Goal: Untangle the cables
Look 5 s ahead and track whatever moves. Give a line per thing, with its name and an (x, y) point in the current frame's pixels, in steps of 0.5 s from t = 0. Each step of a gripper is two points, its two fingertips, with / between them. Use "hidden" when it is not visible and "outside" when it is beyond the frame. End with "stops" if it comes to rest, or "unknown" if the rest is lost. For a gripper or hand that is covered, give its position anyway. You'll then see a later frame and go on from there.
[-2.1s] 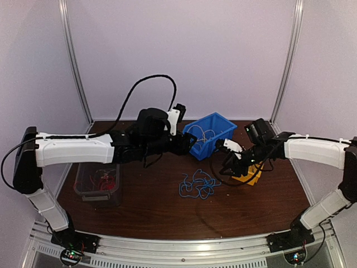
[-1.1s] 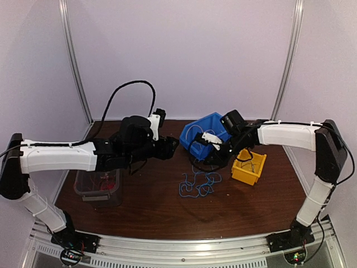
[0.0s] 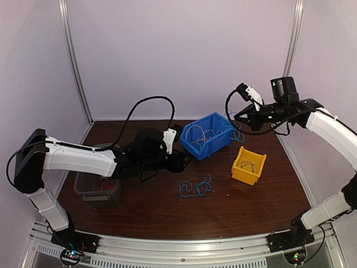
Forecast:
blue cable: (231, 129) (236, 134) (235, 132) (235, 130) (235, 127) (236, 123) (238, 118) (256, 117) (260, 132) (254, 153) (250, 164)
robot's left gripper: (180, 153)/(192, 158) (200, 142)/(210, 147) (231, 148)/(236, 150) (238, 149)/(245, 152) (239, 140)/(240, 140) (239, 156)/(239, 156) (232, 156)/(232, 156) (218, 163)/(219, 164) (212, 155)/(214, 157) (204, 149)/(208, 152) (198, 155)/(204, 158)
robot's right gripper: (235, 118)/(236, 118) (246, 122)/(246, 122) (241, 123)/(241, 122) (239, 117)/(239, 116) (238, 116)/(239, 116) (238, 108)/(238, 108) (244, 103)/(244, 102) (260, 101)/(260, 101) (262, 118)/(263, 118) (259, 141)/(260, 141) (253, 157)/(258, 154)

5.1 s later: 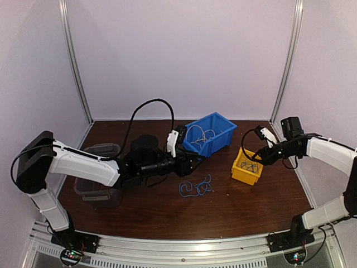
blue cable: (196, 188) (196, 188) (196, 188) (196, 187) (196, 184) (200, 172) (207, 155) (187, 168) (180, 174) (178, 175) (177, 175)
robot's left gripper: (198, 155)/(204, 158) (188, 163)/(197, 166) (181, 172)/(188, 174) (177, 182)/(183, 183) (179, 188)/(184, 189) (183, 188)/(183, 188) (188, 173)/(188, 173) (167, 156)/(167, 156) (158, 167)/(158, 167) stops
robot's right gripper: (252, 158)/(258, 154) (246, 151)/(251, 145) (217, 169)/(220, 164) (208, 179)/(211, 176) (206, 174)/(206, 174) (208, 160)/(208, 160) (229, 125)/(230, 125) (220, 163)/(223, 158) (206, 178)/(206, 177) (194, 190)/(194, 184) (190, 190)/(189, 184)

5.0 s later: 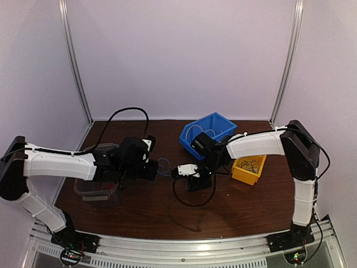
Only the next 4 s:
blue cable: (177, 175) (177, 175) (193, 155) (214, 151) (230, 152) (245, 152) (250, 159) (250, 164) (250, 166)
robot's left gripper: (157, 167)/(157, 167) (156, 166)/(156, 166) (151, 152)/(151, 152) (163, 150)/(163, 150) (220, 133)/(220, 133) (237, 141)/(238, 141) (245, 152)/(245, 152) (244, 156)/(252, 158) (209, 107)/(223, 111)
robot's right gripper: (191, 191)/(189, 184) (192, 189)/(192, 189) (233, 155)/(233, 155) (276, 140)/(276, 140) (263, 154)/(263, 154) (257, 162)/(259, 159) (267, 153)/(270, 147) (268, 149)/(273, 144) (268, 134)/(280, 127)

